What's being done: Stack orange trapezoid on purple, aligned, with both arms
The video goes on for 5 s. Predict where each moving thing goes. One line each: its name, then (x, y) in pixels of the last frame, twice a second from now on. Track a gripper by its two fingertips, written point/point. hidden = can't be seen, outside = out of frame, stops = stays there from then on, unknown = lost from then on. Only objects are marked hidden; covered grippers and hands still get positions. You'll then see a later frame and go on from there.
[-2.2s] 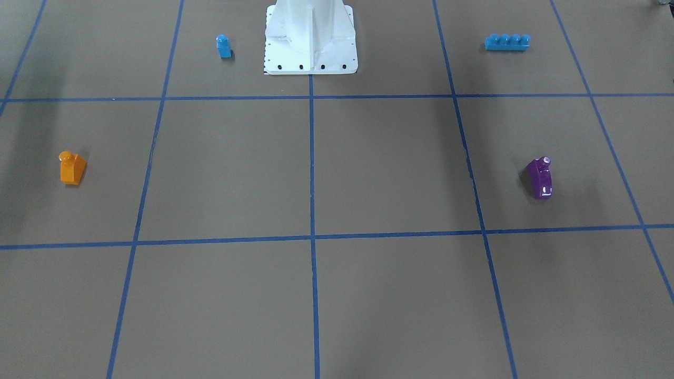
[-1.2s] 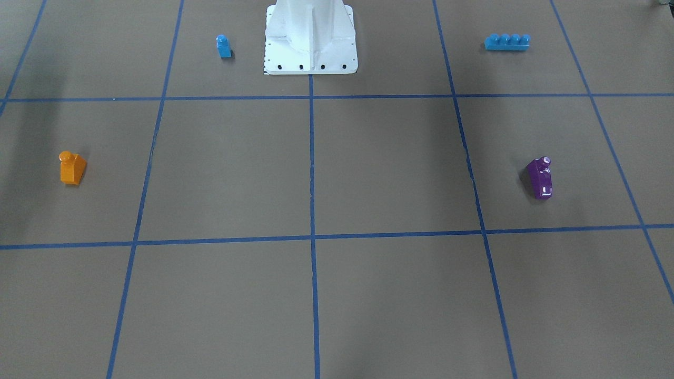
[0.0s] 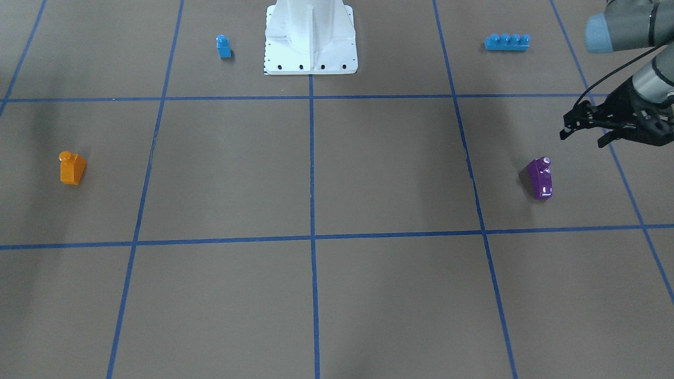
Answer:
purple trapezoid block: (540, 179) (539, 179) (539, 180) (525, 180) (499, 179) (430, 169) (361, 162) (314, 164) stops
robot's left gripper: (581, 148)/(546, 143) (567, 160)/(535, 157) (552, 168)/(523, 167) (539, 172)/(527, 171) (523, 170)/(510, 169) (429, 163)/(417, 161) (345, 152)/(332, 151) (316, 157)/(303, 157) stops

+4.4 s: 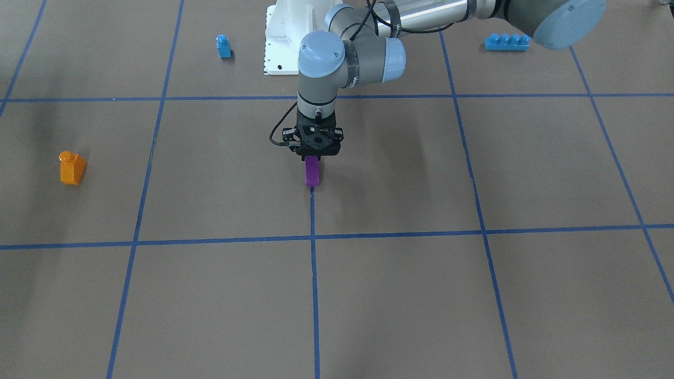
orange trapezoid block: (72, 168) (72, 168) (72, 168) (72, 168) (72, 168) (72, 168) (72, 168) (75, 168) (80, 168) (85, 168) (135, 172)
robot's left gripper: (318, 161)/(306, 161) (318, 160)/(305, 161) (319, 160)/(305, 160) (333, 163)/(300, 162) (391, 145)/(352, 138) (511, 133)/(471, 116) (554, 128)/(515, 107) (555, 127)/(515, 107) (554, 127)/(515, 107) (555, 125)/(515, 107) (589, 114)/(548, 100)
robot's right gripper: outside outside outside outside outside (32, 146)/outside (70, 158)/(30, 157) (82, 163)/(45, 163) (81, 164)/(59, 164) (90, 164)/(76, 165) (139, 168)/(125, 170)

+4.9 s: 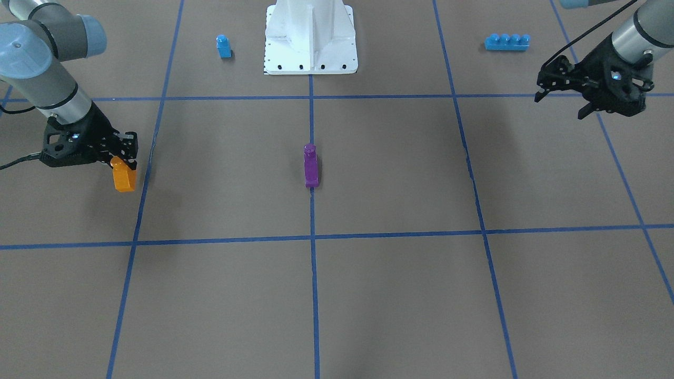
orange trapezoid block: (123, 175) (199, 155) (275, 135) (299, 139) (306, 145) (306, 146) stops
robot's left gripper: (579, 116)/(539, 100) (626, 108)/(584, 99) (633, 110)/(589, 105) stops
robot's right gripper: (131, 170)/(116, 171) (212, 153)/(198, 154) (290, 129)/(276, 130) (309, 136)/(295, 136) (315, 143)/(301, 144) (314, 145)/(300, 146) stops

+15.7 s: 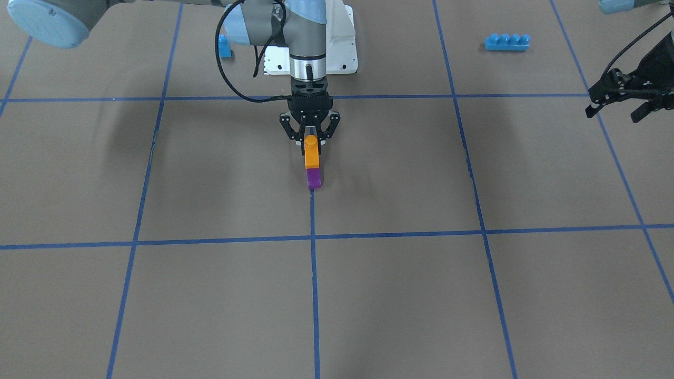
robot's left gripper: (632, 119)/(589, 115) (632, 119)/(589, 115) (632, 119)/(589, 115) (632, 119)/(589, 115) (632, 119)/(589, 115) (632, 121)/(590, 115) (643, 128)/(600, 117) outside/(649, 118) outside outside outside
robot's right gripper: (318, 158)/(305, 158) (316, 159)/(302, 160) (315, 160)/(302, 161) (326, 156)/(293, 157) (324, 158)/(286, 160) (285, 175)/(243, 176) (168, 189)/(121, 197) (16, 182)/outside outside outside outside

